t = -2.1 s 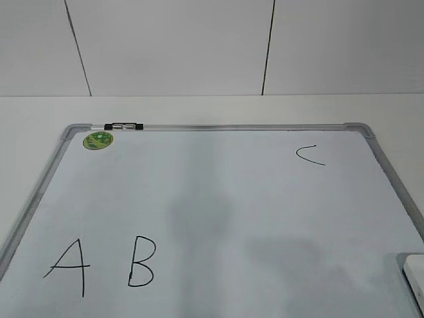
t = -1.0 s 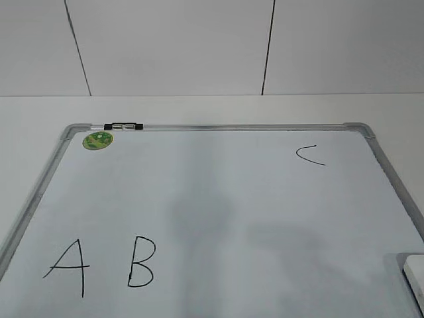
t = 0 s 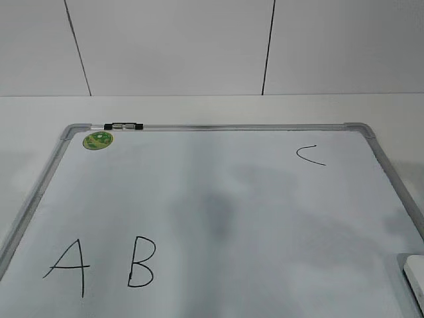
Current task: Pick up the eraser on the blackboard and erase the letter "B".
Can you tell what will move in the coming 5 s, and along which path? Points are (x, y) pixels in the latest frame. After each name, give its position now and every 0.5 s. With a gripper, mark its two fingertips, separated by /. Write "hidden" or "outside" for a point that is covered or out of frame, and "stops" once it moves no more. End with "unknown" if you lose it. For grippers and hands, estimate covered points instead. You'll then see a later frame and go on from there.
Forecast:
robot's left gripper: outside outside outside/(12, 174) (20, 181)/(38, 181) (38, 171)/(54, 171) (45, 176)/(61, 176) (47, 186)/(60, 186) (54, 186)/(55, 186) stops

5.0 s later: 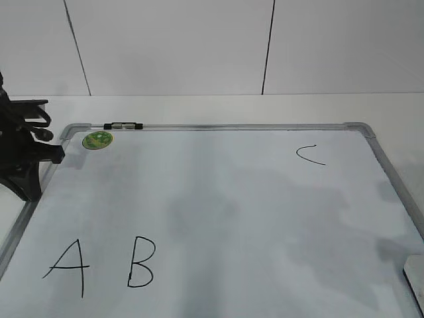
white eraser: (420, 285) (420, 285) (420, 285) (420, 285) (420, 285) (420, 285) (420, 283) (422, 258) (403, 242) (317, 230) (227, 237)
robot's right gripper: outside outside outside outside outside outside outside outside (404, 243)/outside (286, 224)/(327, 214) (187, 232)/(225, 215)

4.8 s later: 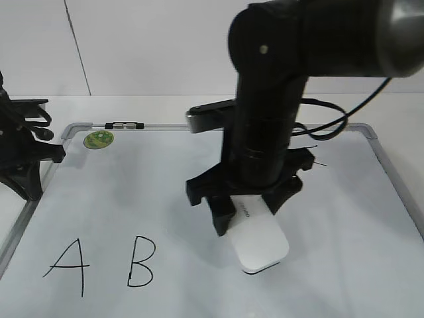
white eraser: (252, 230) (189, 249) (169, 272) (165, 277) (165, 276) (184, 247) (188, 235) (167, 253) (138, 282) (179, 236) (182, 232)
robot's right gripper: (220, 229)/(259, 214) (155, 247)/(194, 226) (134, 280)/(175, 256) (131, 293)/(171, 266) (138, 289)/(176, 261) (172, 245)/(207, 227) (166, 239)/(199, 217) (130, 271)/(165, 242) (103, 303)/(142, 268) (156, 239)/(190, 218) (170, 226)/(203, 206)

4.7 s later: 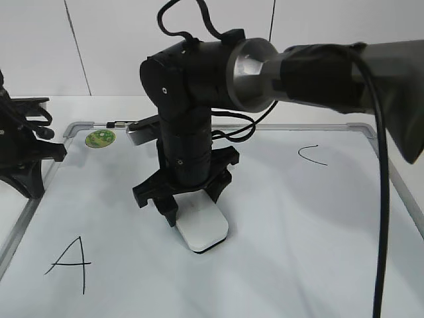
white eraser: (197, 217) (170, 245) (143, 273) (155, 260) (193, 222) (236, 173) (350, 167) (407, 174) (407, 173) (398, 182) (404, 182)
robot's right gripper: (177, 220)/(209, 203) (150, 245)/(183, 220) (111, 287)/(150, 256) (137, 256)/(173, 233) (169, 223)/(202, 206) (207, 160)/(242, 148) (325, 170)/(364, 164) (388, 172)/outside (379, 167)/(417, 168) (371, 184)/(408, 183) (379, 183)/(417, 182)

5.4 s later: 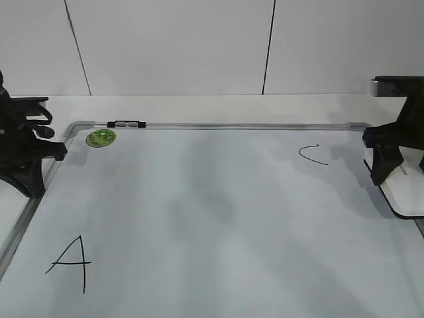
white eraser: (401, 181) (395, 190) (392, 196) (391, 199) stops
robot's left gripper: (59, 183)/(61, 183) (59, 183)/(61, 183) (59, 183)/(61, 183) (59, 183)/(61, 183) (59, 183)/(61, 183) (51, 184)/(66, 184) (24, 167)/(43, 168) outside outside outside outside
robot's right gripper: (378, 182)/(416, 181) (368, 197)/(405, 196) (368, 198)/(404, 198) (369, 203)/(412, 203) (363, 155)/(403, 156) (371, 125)/(413, 128) (401, 111)/outside outside outside outside outside

